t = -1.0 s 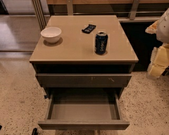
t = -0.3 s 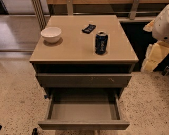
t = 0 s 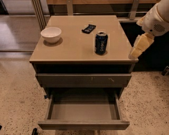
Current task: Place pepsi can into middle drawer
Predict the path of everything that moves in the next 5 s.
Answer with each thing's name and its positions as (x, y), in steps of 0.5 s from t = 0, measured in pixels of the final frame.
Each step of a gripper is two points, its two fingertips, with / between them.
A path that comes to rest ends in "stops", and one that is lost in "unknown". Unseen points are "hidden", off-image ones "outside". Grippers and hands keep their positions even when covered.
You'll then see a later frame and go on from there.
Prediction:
blue pepsi can: (101, 43) (101, 43) (101, 43) (101, 43) (101, 43) (101, 43) (101, 43) (101, 43) (102, 44) (104, 50) (104, 55)
robot gripper with yellow fingers: (131, 58)/(137, 23) (120, 48)/(129, 18) (118, 49)/(128, 20) (108, 47)/(118, 21) (100, 46)/(111, 23) (97, 48)/(106, 27) (95, 46)/(103, 31) (96, 44)/(102, 32) (96, 45)/(102, 31) (98, 51)/(104, 37) (97, 56)/(104, 41)

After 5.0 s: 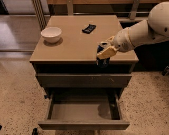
blue pepsi can: (104, 55) (103, 72) (100, 88) (98, 91) (94, 101) (93, 104) (92, 107) (91, 107) stops
robot gripper with yellow fingers: (97, 56)/(104, 41) (96, 73)/(103, 60) (94, 90)/(99, 78) (93, 94)/(98, 82) (90, 105)/(93, 92) (89, 108)/(92, 95) (89, 110)/(91, 98) (87, 111)/(90, 99) (87, 111)/(89, 99) (88, 114)/(90, 97) (89, 117)/(91, 95)

